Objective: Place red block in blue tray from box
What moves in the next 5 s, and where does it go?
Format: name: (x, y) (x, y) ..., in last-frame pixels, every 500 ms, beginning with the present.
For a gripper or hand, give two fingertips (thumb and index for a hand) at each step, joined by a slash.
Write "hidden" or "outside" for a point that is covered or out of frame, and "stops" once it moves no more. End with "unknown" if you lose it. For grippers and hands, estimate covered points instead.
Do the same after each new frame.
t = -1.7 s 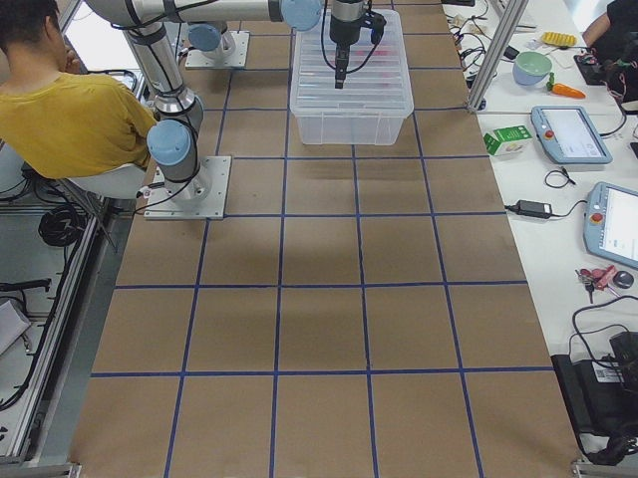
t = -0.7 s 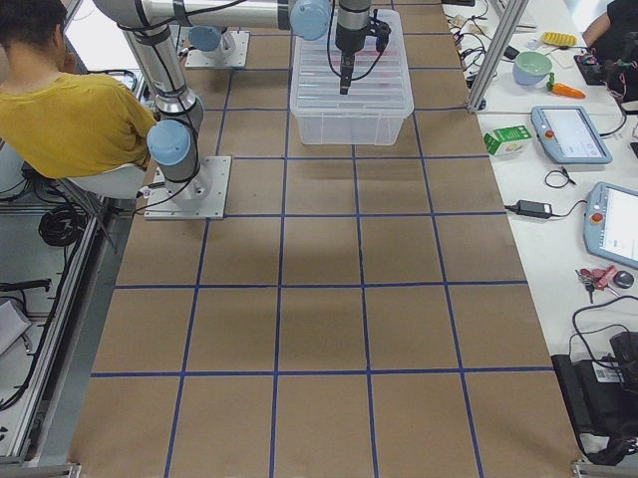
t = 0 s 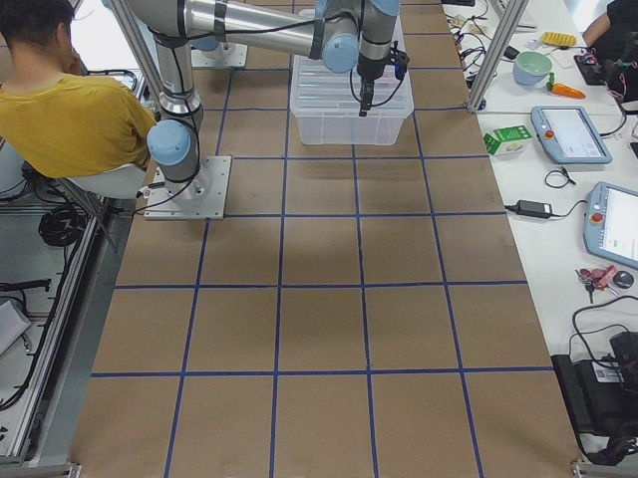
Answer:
clear plastic box lid: (351, 62) (351, 62) (351, 64) (352, 72) (353, 80) (354, 87) (354, 91) stops
seated person's hand: outside outside outside outside outside (84, 69)/(91, 61) outside outside outside outside (73, 55)/(85, 42)
robot's left gripper: outside outside outside outside outside outside outside outside outside (338, 11)/(339, 23) (336, 31)/(337, 44)
robot's right gripper: (363, 96)/(362, 115) (360, 106)/(359, 125) (358, 112)/(357, 131) (361, 120)/(360, 139) (364, 132)/(363, 153) (365, 144)/(365, 166) (365, 150)/(365, 173) (364, 153)/(364, 176) (361, 135)/(361, 158) (343, 100)/(341, 122) (338, 84)/(335, 105)

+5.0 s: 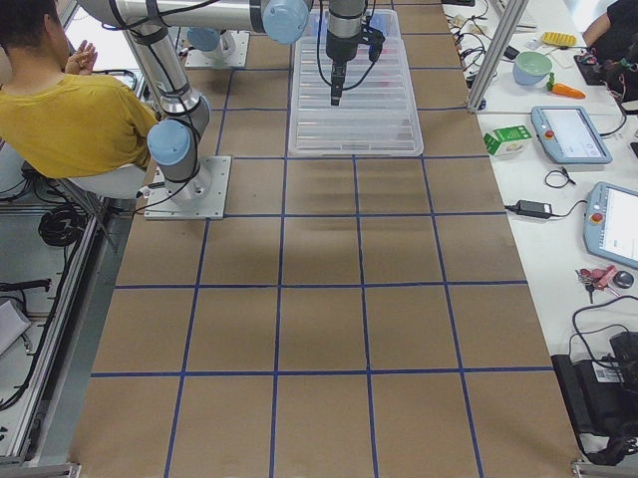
seated person's hand: (73, 55)/(85, 42) (78, 62)/(90, 53) (84, 68)/(96, 64) (87, 72)/(99, 70) outside outside outside outside outside outside outside
robot's left gripper: (336, 31)/(337, 44) (335, 38)/(336, 51) (335, 41)/(336, 54) (334, 43)/(335, 55) (331, 49)/(332, 61) (330, 53)/(331, 65) (331, 55)/(332, 62) (335, 52)/(335, 56) (342, 31)/(343, 36) (351, 12)/(352, 16) outside

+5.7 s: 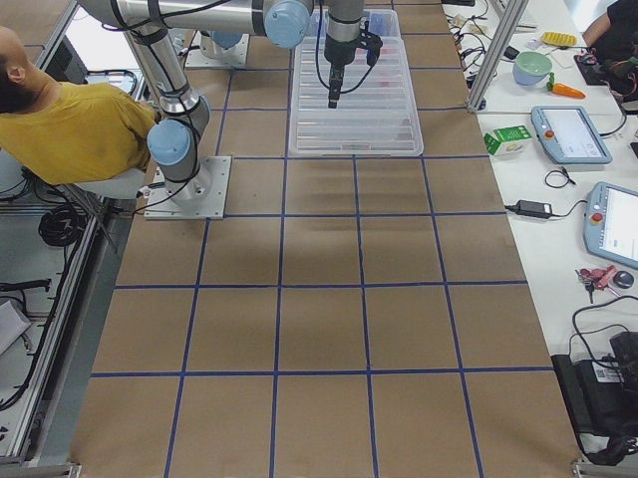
robot's left gripper: outside/(351, 3) (347, 13)/(347, 16) (345, 17)/(345, 20) (349, 3)/(348, 11) outside outside outside outside stops
robot's right gripper: (335, 87)/(332, 107) (335, 86)/(332, 107) (334, 87)/(331, 108) (331, 90)/(329, 110) (333, 95)/(331, 115) (337, 121)/(334, 143) (342, 151)/(341, 174) (341, 160)/(340, 183) (341, 158)/(341, 181) (341, 154)/(341, 177) (342, 145)/(343, 168)

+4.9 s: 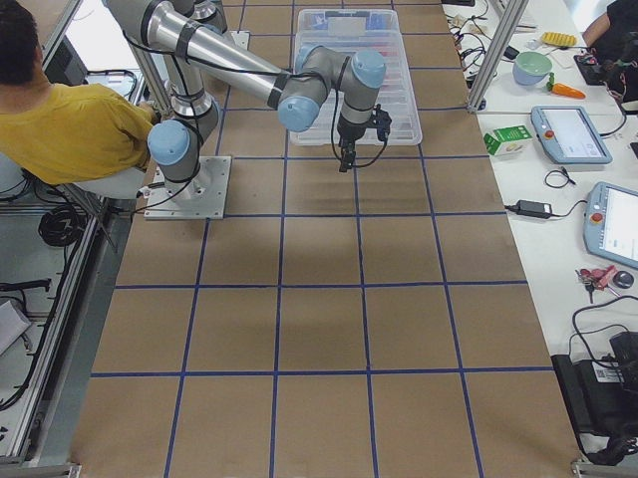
clear plastic box lid: (354, 87) (353, 77) (353, 69) (353, 66) stops
robot's right gripper: (342, 147)/(343, 171) (344, 136)/(343, 158) (343, 126)/(343, 148) (342, 120)/(342, 142) (341, 119)/(341, 140) (341, 117)/(341, 138) (341, 117)/(341, 138) (341, 116)/(341, 138) (349, 104)/(350, 125) (340, 79)/(339, 99) (334, 68)/(331, 88)

